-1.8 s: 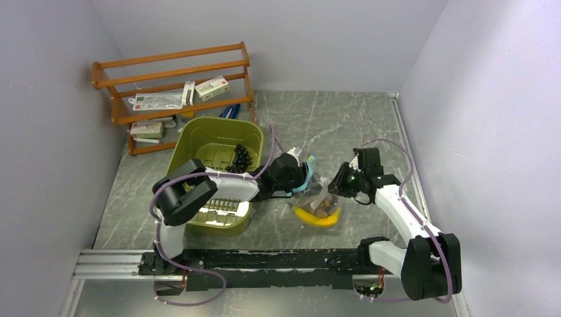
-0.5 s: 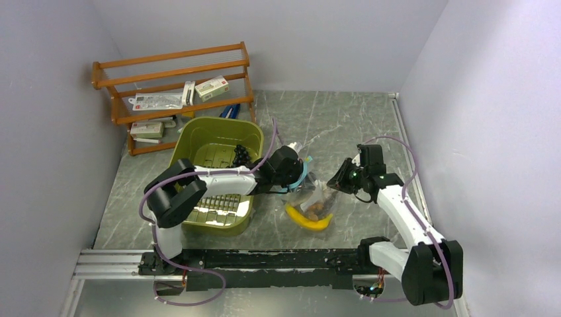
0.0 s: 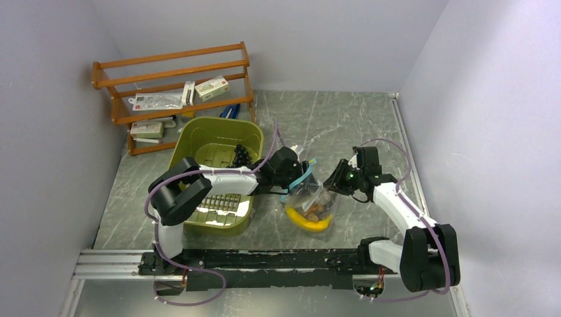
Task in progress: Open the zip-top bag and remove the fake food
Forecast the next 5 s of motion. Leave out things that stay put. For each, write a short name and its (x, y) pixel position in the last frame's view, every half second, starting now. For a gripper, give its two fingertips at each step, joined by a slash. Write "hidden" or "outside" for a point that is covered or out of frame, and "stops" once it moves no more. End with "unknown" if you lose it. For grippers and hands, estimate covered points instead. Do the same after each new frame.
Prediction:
clear zip-top bag with blue seal: (309, 199) (307, 200) (302, 201) (298, 205) (297, 210) (297, 212) (297, 213) (297, 215) (297, 213) (297, 211) (299, 208)
yellow toy banana: (309, 222) (307, 223) (297, 225) (293, 228) (294, 232) (295, 234) (295, 235) (295, 237) (293, 235) stops
dark round toy fruit: (309, 184) (307, 186) (302, 188) (300, 191) (299, 195) (299, 196) (300, 196) (299, 198) (300, 195) (299, 194) (300, 191)
orange-brown toy food piece: (314, 212) (312, 213) (303, 216) (300, 220) (301, 223) (302, 225) (302, 226) (301, 228) (300, 226) stops
grey toy fish: (314, 202) (314, 202) (310, 204) (307, 207) (307, 212) (307, 214) (308, 214) (307, 216) (308, 215) (308, 214) (311, 210)
robot's left gripper: (311, 194)/(321, 192) (314, 194)/(314, 194) (309, 195)/(309, 195) (305, 199)/(309, 199) (307, 206)/(311, 206) (307, 205)/(307, 205) (300, 205)/(312, 205) (303, 210)/(312, 210) (306, 207)/(306, 207) (305, 206)/(305, 206) (302, 204)/(302, 204)
robot's right gripper: (323, 185)/(328, 188) (325, 187)/(331, 191) (329, 191)/(338, 196) (319, 193)/(324, 196) (317, 198)/(321, 200) (322, 197)/(329, 201) (324, 198)/(331, 203) (318, 203)/(322, 206) (321, 202)/(330, 207) (328, 200)/(336, 205) (331, 197)/(332, 197)

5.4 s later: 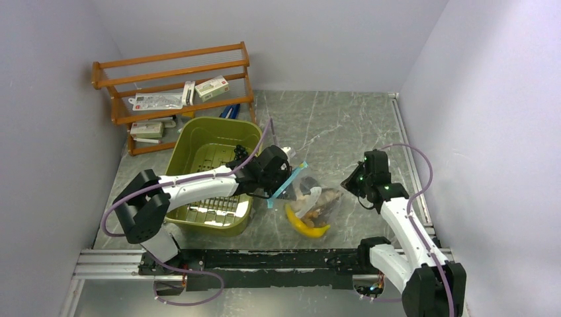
clear zip-top bag with blue seal: (305, 201) (308, 202) (312, 203) (315, 204) (318, 205) (317, 205) stops
yellow toy banana: (305, 227) (311, 228) (315, 229) (319, 230) (322, 230) stops
white toy garlic bulb: (300, 203) (300, 205) (300, 206) (299, 206) (297, 207) (289, 192) (268, 156) (243, 156) (229, 159) (229, 158) hidden
orange-brown toy food piece: (312, 215) (317, 215) (321, 215) (324, 217) (328, 218) (329, 217) stops
robot's left gripper: (295, 199)/(295, 199) (295, 200)/(295, 200) (293, 207)/(300, 207) (299, 209)/(300, 209) (293, 205)/(293, 205) (288, 192)/(288, 192) (267, 157)/(267, 157) (220, 146)/(220, 146) (215, 158)/(228, 151) (214, 142)/(228, 135) (282, 176)/(293, 179)
robot's right gripper: (343, 184)/(343, 184) (339, 177)/(346, 181) (312, 206)/(314, 207) (313, 210)/(314, 210) (321, 207)/(323, 207) (324, 206)/(325, 207) (325, 206)/(326, 207) (324, 206)/(326, 207) (324, 206)/(326, 207) (324, 206)/(326, 207) (325, 199)/(327, 200)

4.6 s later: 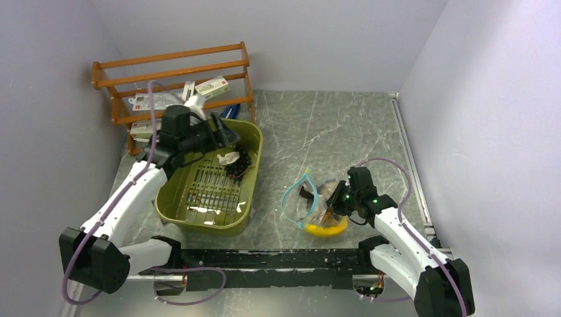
olive green plastic bin: (209, 175) (211, 175) (211, 175) (216, 173) (222, 172) (218, 174) stops
robot's left gripper: (225, 142)/(239, 137) (286, 182)/(297, 185) (277, 182)/(289, 183) (279, 194)/(280, 194) (298, 200)/(300, 200) (292, 197)/(294, 197) (281, 193)/(284, 193) (282, 191)/(288, 191) (280, 196)/(285, 197) (284, 201)/(284, 201) (296, 203)/(302, 203)
robot's right gripper: (324, 206)/(326, 207) (326, 198)/(328, 199) (334, 190)/(336, 191) (333, 193)/(336, 195) (330, 176)/(333, 177) (328, 185)/(331, 187) (326, 189)/(329, 190) (326, 189)/(329, 190) (326, 190)/(328, 191) (325, 190)/(328, 192) (324, 184)/(326, 185)

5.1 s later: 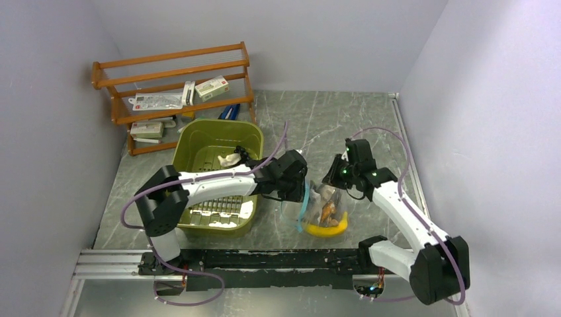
yellow toy banana: (326, 230) (325, 230) (322, 231) (320, 234) (319, 239) stops
dark round toy fruit: (310, 190) (310, 191) (308, 194) (306, 199) (306, 204) (306, 205) (306, 204) (306, 203) (306, 203) (304, 200) hidden
orange-brown toy food piece: (328, 212) (327, 213) (325, 214) (324, 218) (325, 223) stops
grey toy fish: (321, 201) (321, 202) (320, 204) (321, 207) (323, 213) (323, 213) (322, 215) (321, 216) stops
robot's left gripper: (300, 201)/(306, 201) (295, 207)/(301, 207) (288, 201)/(299, 201) (290, 196)/(305, 196) (292, 205)/(309, 205) (295, 206)/(312, 207) (296, 208)/(312, 210) (296, 201)/(310, 201) (295, 202)/(310, 202) (296, 205)/(311, 205) (291, 205)/(306, 206)
robot's right gripper: (323, 181)/(325, 181) (314, 185)/(316, 186) (315, 179)/(317, 180) (312, 191)/(314, 192) (316, 187)/(320, 188) (317, 207)/(320, 208) (315, 208)/(317, 209) (318, 203)/(321, 204) (313, 207)/(315, 208) stops

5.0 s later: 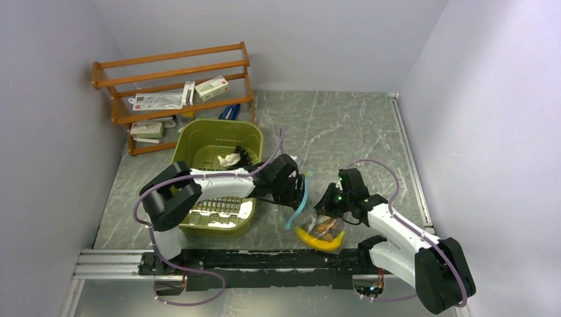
dark round toy fruit: hidden hidden hidden hidden (290, 175) hidden hidden hidden (209, 147) hidden (209, 147)
robot's left gripper: (292, 205)/(306, 206) (286, 204)/(302, 208) (286, 205)/(304, 208) (288, 199)/(304, 202) (279, 178)/(295, 183) (239, 159)/(256, 159) (210, 166)/(225, 161) (203, 165)/(219, 156) (196, 158)/(213, 149) (239, 148)/(253, 149) (280, 171)/(294, 175)
robot's right gripper: (314, 209)/(316, 210) (315, 208)/(318, 210) (315, 209)/(318, 210) (315, 209)/(318, 211) (318, 210)/(321, 211) (318, 210)/(321, 211) (319, 210)/(322, 212) (319, 208)/(322, 210) (319, 208)/(322, 210) (318, 204)/(321, 206) (334, 189)/(337, 191)

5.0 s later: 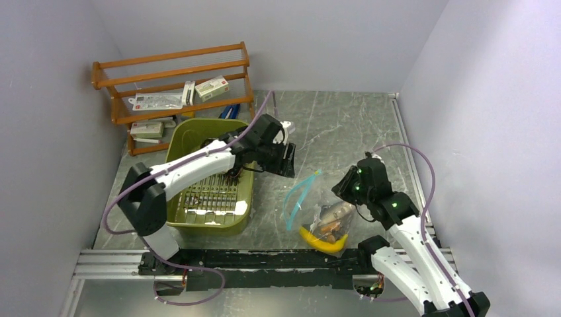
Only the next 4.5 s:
clear zip-top bag with blue seal: (318, 216) (318, 216) (321, 218) (312, 211) (310, 210) stops
yellow toy banana: (323, 244) (323, 244) (323, 244) (318, 232) (317, 232) (314, 232) stops
orange-brown toy food piece: (330, 229) (330, 229) (329, 229) (319, 216) (316, 211) stops
grey toy fish: (332, 216) (332, 216) (331, 216) (314, 203) stops
robot's left gripper: (280, 171)/(294, 175) (293, 195)/(303, 197) (299, 214)/(308, 216) (300, 215)/(310, 218) (293, 210)/(298, 211) (286, 215)/(297, 219) (285, 217)/(292, 221) (282, 211)/(282, 211) (275, 205)/(288, 216) (283, 210)/(288, 214)
robot's right gripper: (333, 189)/(337, 190) (342, 204)/(346, 207) (336, 224)/(340, 227) (320, 199)/(325, 202) (325, 212)/(329, 214) stops

